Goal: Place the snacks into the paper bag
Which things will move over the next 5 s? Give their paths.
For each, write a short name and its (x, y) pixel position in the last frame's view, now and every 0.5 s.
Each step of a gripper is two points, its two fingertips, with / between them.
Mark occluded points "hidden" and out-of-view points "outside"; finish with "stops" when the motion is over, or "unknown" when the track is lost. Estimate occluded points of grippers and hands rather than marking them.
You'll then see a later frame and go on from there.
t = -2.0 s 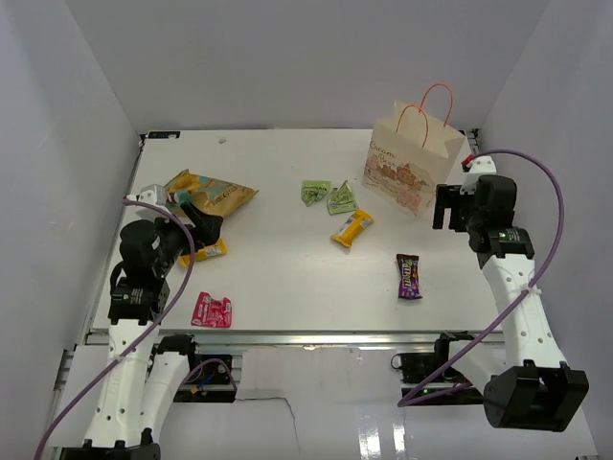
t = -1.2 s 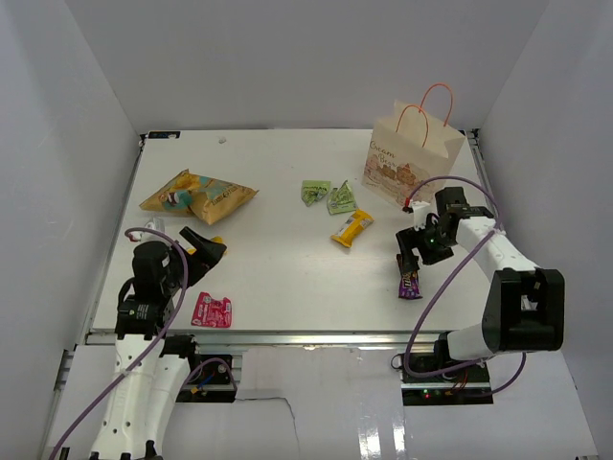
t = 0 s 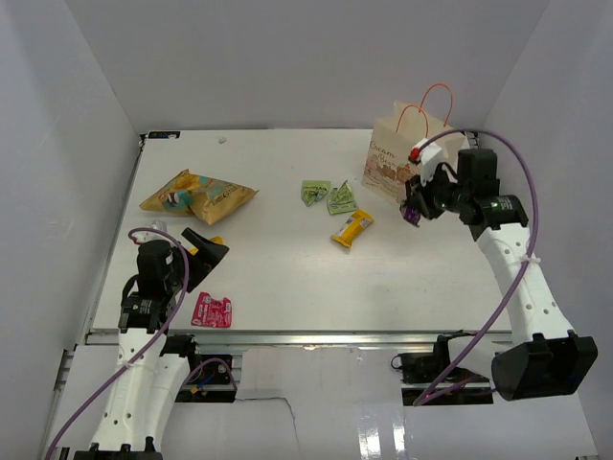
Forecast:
purple candy packet: (411, 210) (440, 104) hidden hidden hidden hidden hidden hidden hidden hidden hidden
red snack packet: (212, 310) (212, 310) (212, 310) (212, 310) (214, 310) (229, 276) (288, 249) (318, 277) (325, 289) (330, 283) (381, 160)
robot's left gripper: (207, 267)/(226, 247) (208, 266)/(226, 246) (212, 276)/(227, 252) (217, 306)/(224, 287) (221, 310)/(225, 301) (233, 275)/(233, 275) (288, 249)/(288, 249) (320, 293)/(320, 293) (322, 292)/(322, 292) (324, 273)/(324, 285) (279, 232)/(300, 245)
robot's right gripper: (410, 202)/(412, 200) (445, 90)/(448, 89) (431, 129)/(440, 124) (432, 134)/(452, 125) (432, 157)/(451, 148) (410, 181)/(422, 164) (346, 252)/(347, 224) (337, 265)/(319, 234) (335, 290)/(326, 280) (332, 275)/(332, 275) (385, 164)/(385, 164)

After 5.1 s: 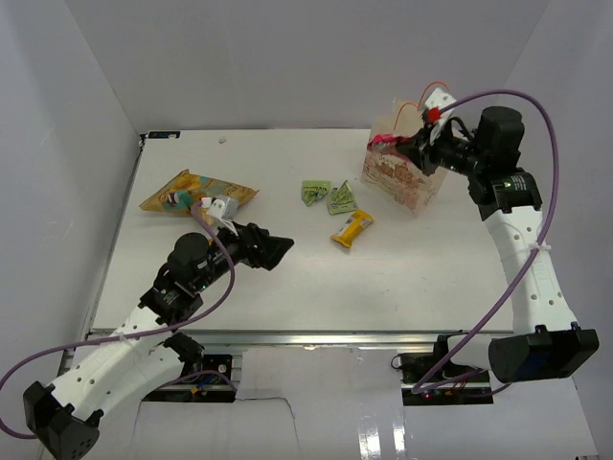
red snack packet: (388, 144) (439, 80) (423, 126) hidden hidden hidden hidden hidden hidden hidden hidden
yellow candy packet: (203, 252) (203, 252) (203, 252) (203, 252) (202, 249) (210, 247) (271, 262) (304, 267) (320, 267) (327, 268) (332, 259)
robot's left gripper: (270, 231)/(293, 239) (232, 252)/(257, 237) (210, 266)/(230, 242) (201, 274)/(214, 249) (200, 255)/(205, 243) (209, 249)/(213, 245) (269, 264)/(272, 263) (313, 273)/(316, 275) (322, 271)/(326, 273) (323, 273)/(326, 275) (320, 265)/(333, 275)
robot's right gripper: (396, 146)/(396, 146) (445, 83)/(445, 83) (429, 113)/(441, 111) (428, 136)/(461, 117) (407, 189)/(427, 163) (392, 234)/(398, 202) (343, 257)/(346, 236) (319, 248)/(331, 243) (320, 260)/(330, 258) (321, 263)/(324, 262) (324, 251)/(325, 251)

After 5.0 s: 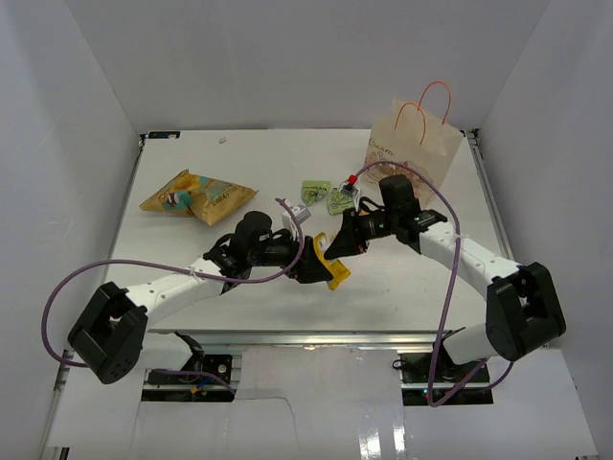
yellow candy packet: (331, 261) (378, 128) hidden hidden hidden hidden hidden hidden hidden hidden hidden
yellow snack bar: hidden (351, 228) (351, 228) (351, 228) (351, 228) (351, 228) (350, 228) (344, 216) (339, 192) (407, 82) hidden
robot's left gripper: (320, 267)/(333, 276) (304, 243)/(323, 254) (292, 247)/(315, 253) (291, 247)/(314, 252) (285, 249)/(310, 252) (281, 247)/(305, 250) (276, 249)/(300, 251) (275, 249)/(300, 251) (276, 249)/(301, 251) (278, 250)/(302, 252) (282, 240)/(308, 235)
robot's right gripper: (324, 255)/(325, 254) (366, 141)/(367, 140) (427, 80)/(429, 79) (417, 120)/(438, 103) (387, 168)/(391, 136) (366, 236)/(355, 218) (358, 239)/(348, 223) (349, 244)/(348, 240) (336, 194)/(335, 190) (408, 74)/(413, 70) (423, 105)/(428, 104)

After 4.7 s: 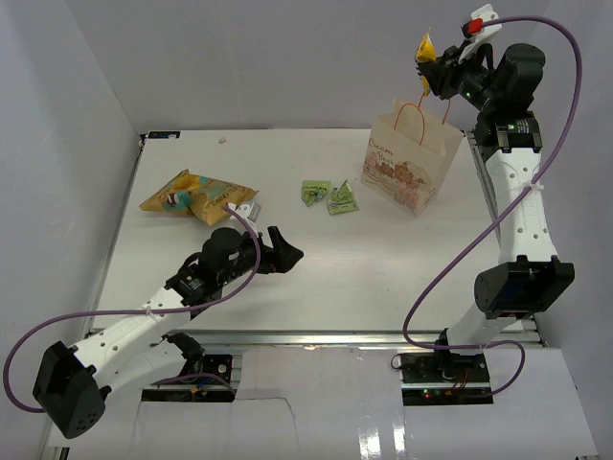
green snack packet: (315, 192) (315, 192) (315, 191) (316, 189) (314, 183) (314, 184) (315, 187) (317, 206) (316, 237) (314, 253) (314, 256)
green snack packet: (342, 199) (342, 199) (342, 199) (342, 199) (342, 199) (342, 199) (342, 199) (349, 203) (356, 206) stops
robot's left gripper: (278, 251)/(302, 252) (287, 226)/(313, 214) (298, 216)/(314, 199) (313, 207)/(324, 188) (314, 203)/(315, 202) (296, 208)/(315, 192) (301, 188)/(316, 175) (309, 188)/(312, 185) (305, 237)/(308, 236) (307, 248)/(310, 249) (305, 246)/(311, 247)
robot's right gripper: (422, 65)/(427, 62) (419, 119)/(431, 115) (446, 130)/(470, 122) (427, 183)/(447, 174) (415, 182)/(428, 162) (403, 202)/(410, 179) (401, 205)/(409, 183) (386, 226)/(389, 202) (346, 256)/(347, 234) (314, 249)/(323, 243) (316, 256)/(316, 255)

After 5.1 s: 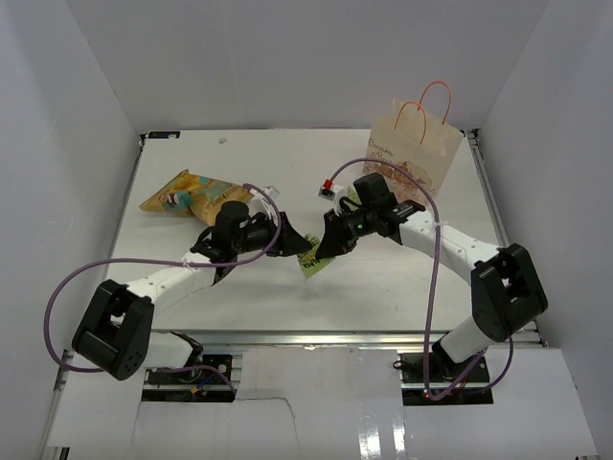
green snack packet: (314, 256) (373, 155) (434, 83) (432, 127) hidden hidden hidden hidden hidden hidden hidden
green snack packet: (356, 206) (356, 206) (356, 206) (356, 206) (356, 206) (356, 206) (356, 206) (355, 206) (348, 200) (371, 157) (429, 91)
robot's left gripper: (300, 244)/(312, 245) (277, 225)/(298, 229) (265, 236)/(288, 237) (261, 240)/(284, 238) stops
robot's right gripper: (316, 255)/(317, 254) (345, 181)/(346, 179) (436, 90)/(438, 89) (435, 117)/(446, 112) (410, 128)/(426, 107) (342, 210)/(362, 189) (338, 209)/(362, 198) (342, 209)/(358, 202) (349, 208)/(353, 206) (348, 171)/(349, 169) (436, 82)/(438, 80)

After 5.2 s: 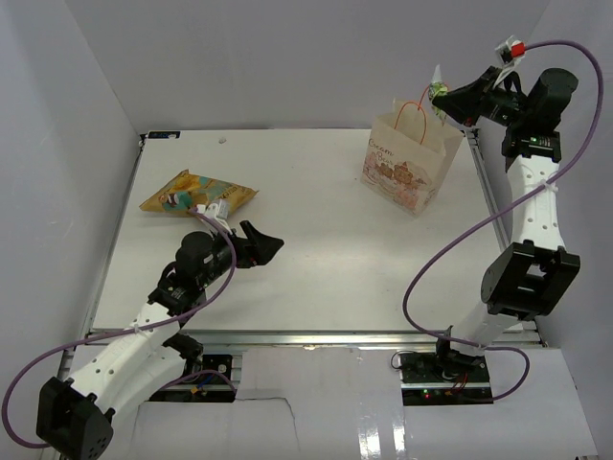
green snack packet: (439, 94) (429, 132) hidden hidden hidden hidden hidden hidden hidden hidden hidden
tan and teal chip bag: (199, 196) (199, 196) (200, 197) (204, 199) (204, 196) (201, 194) (198, 195) (198, 195) (211, 206) (248, 230) (255, 241)
robot's left gripper: (260, 242)/(282, 240) (232, 234)/(255, 215) (192, 222)/(207, 196) (206, 226)/(218, 206) (211, 226)/(226, 204) (223, 222)/(234, 200) (224, 216)/(231, 191) (227, 208)/(228, 200) (234, 207)/(234, 206) (255, 245)/(255, 245) (260, 255)/(260, 254)
robot's right gripper: (434, 98)/(435, 97) (427, 124)/(437, 119) (440, 134)/(455, 124) (431, 165)/(445, 151) (414, 189)/(425, 170) (411, 193)/(421, 174) (410, 194)/(420, 175) (400, 200)/(408, 178) (358, 254)/(349, 220) (303, 266)/(286, 237) (284, 259)/(273, 230)

